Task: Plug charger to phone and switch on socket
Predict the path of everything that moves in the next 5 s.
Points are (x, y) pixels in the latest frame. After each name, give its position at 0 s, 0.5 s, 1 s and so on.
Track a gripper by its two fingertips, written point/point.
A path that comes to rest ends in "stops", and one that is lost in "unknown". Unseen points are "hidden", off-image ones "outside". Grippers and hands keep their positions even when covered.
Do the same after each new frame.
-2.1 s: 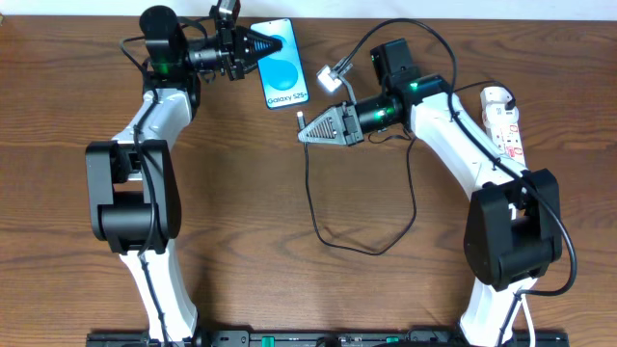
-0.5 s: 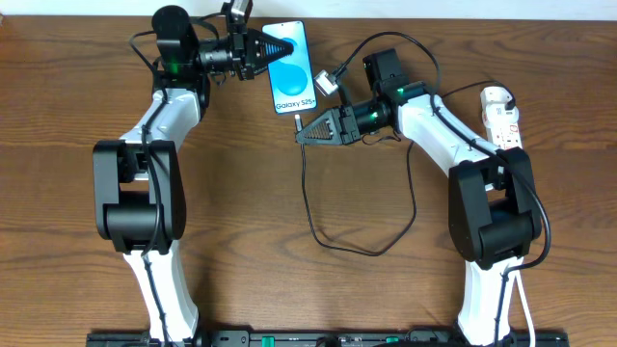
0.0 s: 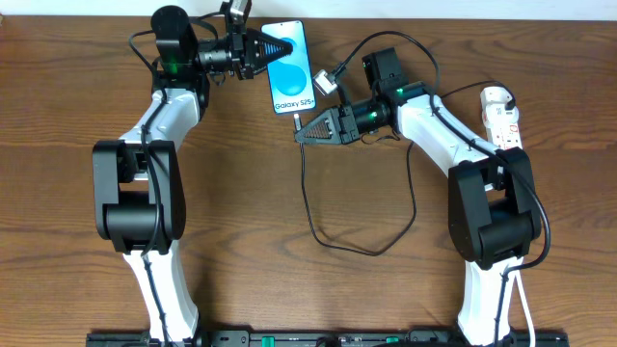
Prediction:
blue-screen Galaxy smartphone: (288, 67) (288, 66) (286, 63) (285, 59) (286, 60) (275, 56) (276, 51) (279, 52) stops
robot's left gripper: (291, 47)/(291, 47) (291, 47)/(291, 46) (288, 43)/(288, 42) (287, 41)/(287, 40) (289, 42)/(289, 41) (276, 36)/(276, 35) (275, 31)/(275, 30) (282, 33)/(282, 33) stops
robot's right gripper: (296, 138)/(296, 138) (296, 136)/(296, 136) (294, 130)/(294, 130) (293, 128)/(293, 128) (293, 126)/(293, 126) (292, 124)/(292, 124) stops

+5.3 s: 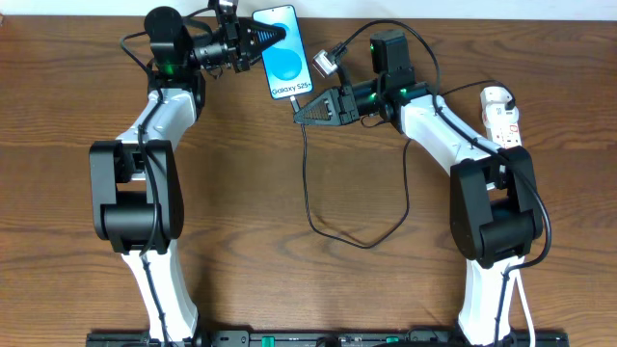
blue-screen Galaxy smartphone: (282, 52) (282, 52) (282, 52) (281, 50) (279, 47) (277, 41) (277, 40) (273, 46) (273, 72) (271, 105) (272, 139)
black charging cable: (382, 163) (382, 163) (382, 163) (381, 162) (379, 160) (375, 155) (374, 154) (370, 157) (369, 165) (371, 179) (374, 193)
robot's left gripper: (284, 33)/(284, 32) (284, 33)/(284, 32) (284, 33)/(284, 32) (284, 32)/(284, 31) (283, 30)/(283, 29) (279, 21)/(279, 20) (278, 21)/(278, 20) (276, 26)/(276, 26) (277, 61)/(277, 60) (275, 93)/(275, 92) (270, 136)/(271, 135)
robot's right gripper: (296, 119)/(296, 119) (296, 119)/(296, 119) (299, 117)/(299, 117) (294, 118)/(294, 118) (290, 115)/(290, 115) (287, 105)/(287, 105) (286, 104)/(286, 104) (296, 103)/(295, 104) (315, 102)/(323, 107) (330, 118)/(350, 121) (342, 126)/(371, 124)

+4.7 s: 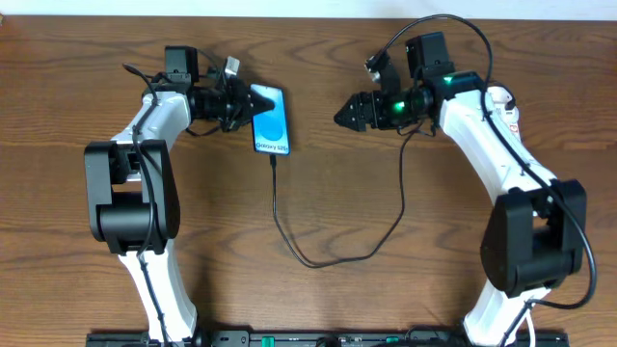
blue-screen Galaxy smartphone: (270, 120) (273, 151) (271, 152) (263, 159) stops
black charging cable: (372, 186) (376, 198) stops
robot's left gripper: (272, 107)/(272, 106) (276, 140)/(277, 139) (272, 141)/(274, 140) (257, 149)/(266, 145) (250, 150)/(260, 146) (243, 152)/(259, 146) (241, 152)/(258, 146) (193, 102)/(223, 91) (164, 90)/(213, 74) stops
robot's right gripper: (337, 119)/(364, 118) (342, 126)/(372, 124) (342, 127)/(372, 124) (343, 128)/(373, 126) (343, 129)/(373, 127) (343, 130)/(374, 128) (343, 131)/(374, 128) (355, 131)/(375, 128) (445, 114)/(445, 114) (477, 115)/(477, 115) (535, 105)/(535, 105)

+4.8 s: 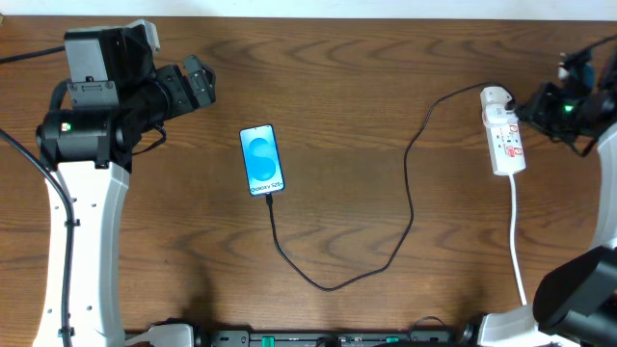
robot's right gripper: (517, 105)/(517, 105) (546, 109)/(546, 109) (537, 118)/(537, 118) (526, 112)/(526, 112) (527, 114)/(527, 114) (522, 120)/(522, 120) (521, 121)/(521, 121) (519, 119)/(520, 120) (515, 123)/(528, 132) (517, 119)/(537, 134) (515, 88)/(540, 100)

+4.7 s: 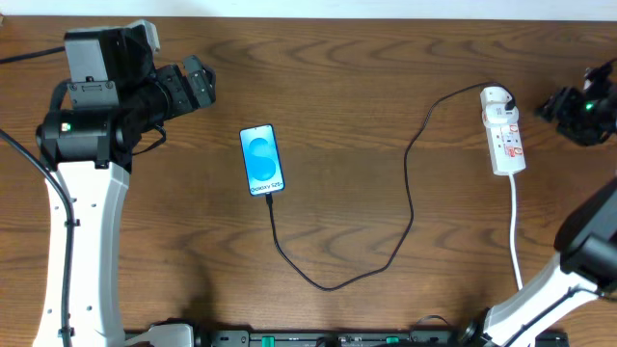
robot's right gripper: (541, 104)/(562, 120) (467, 88)/(493, 96) (374, 104)/(401, 101) (352, 112)/(380, 106) (353, 112)/(379, 106) (381, 104)/(435, 86) (425, 84)/(492, 68) (452, 76)/(518, 65) (446, 161)/(507, 147) (433, 197)/(487, 187) (430, 203)/(484, 192)

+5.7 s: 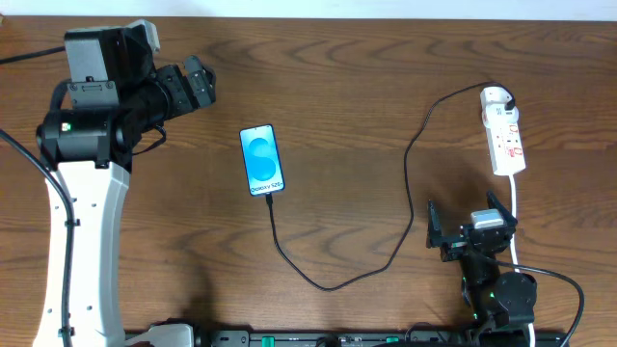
robot's left gripper: (164, 91)/(213, 74) (159, 97)/(210, 85) (153, 127)/(209, 128) (163, 179)/(216, 182) (155, 198)/(209, 197) stops

